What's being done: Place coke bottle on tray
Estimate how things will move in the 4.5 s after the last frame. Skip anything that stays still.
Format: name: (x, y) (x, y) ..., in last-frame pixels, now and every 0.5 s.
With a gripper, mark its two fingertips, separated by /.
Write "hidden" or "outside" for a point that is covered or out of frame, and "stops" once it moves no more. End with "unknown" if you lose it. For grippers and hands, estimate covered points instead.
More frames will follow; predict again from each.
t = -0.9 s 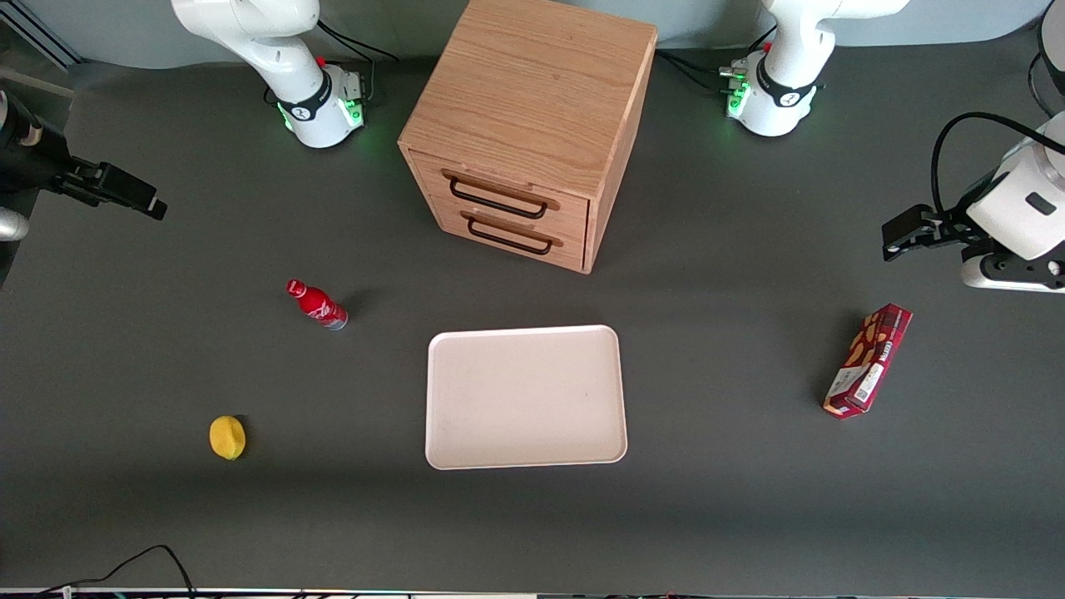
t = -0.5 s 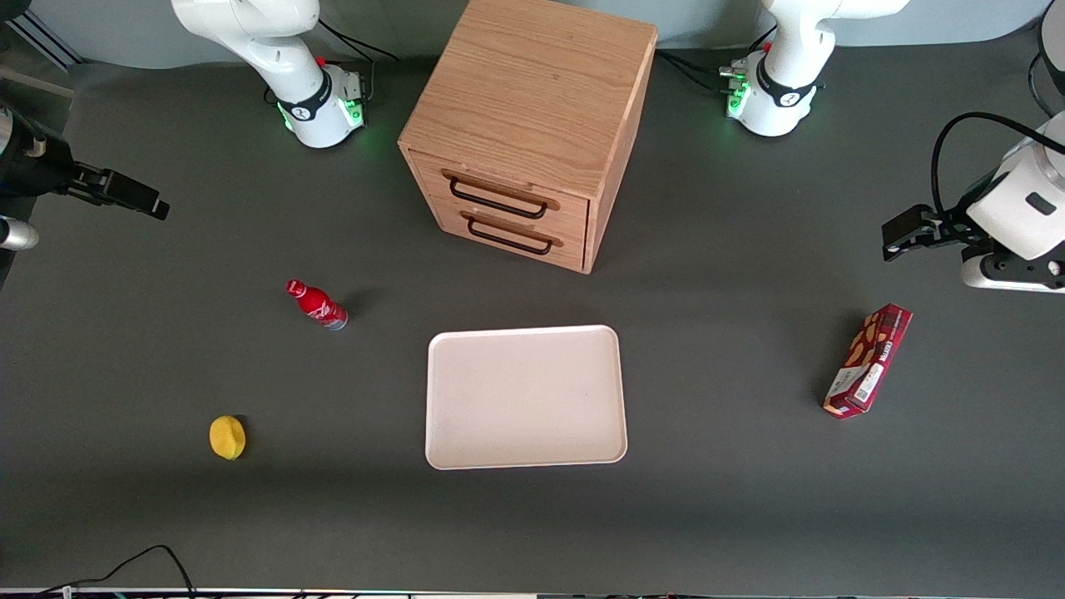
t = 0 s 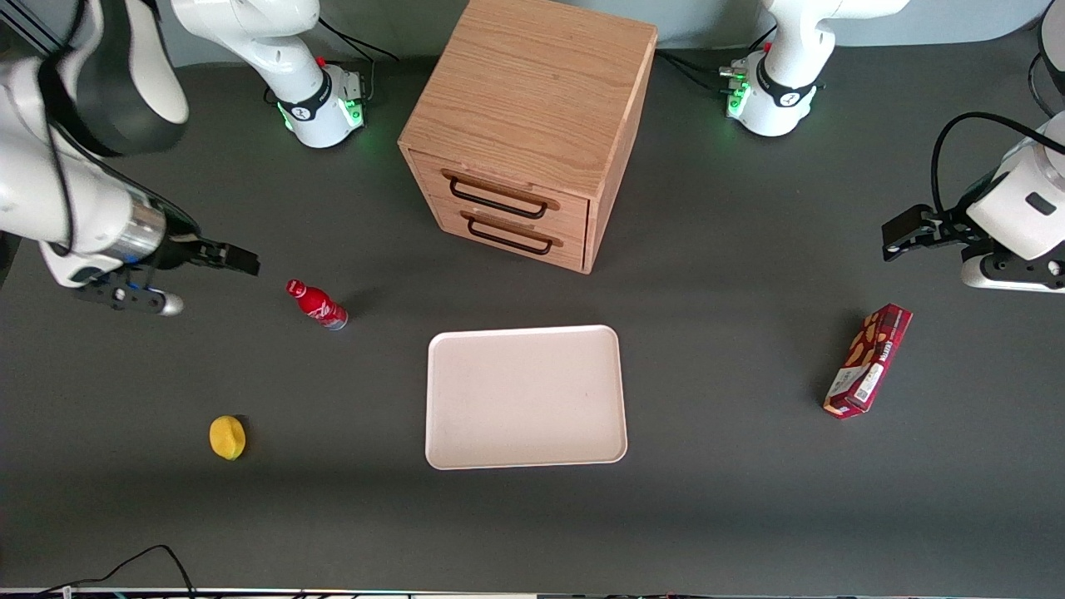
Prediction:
red coke bottle: (318, 306) (318, 306) (318, 306) (305, 300) (261, 285) (331, 337) (400, 389) (443, 427) stops
gripper: (202, 258)/(254, 267) (263, 292)/(305, 300) (293, 294)/(311, 298) (282, 288)/(297, 290) (195, 249)/(214, 253) (323, 341)/(339, 350) (409, 397)/(423, 408) (420, 412)/(435, 425) (364, 376)/(408, 407) (176, 219)/(243, 236)

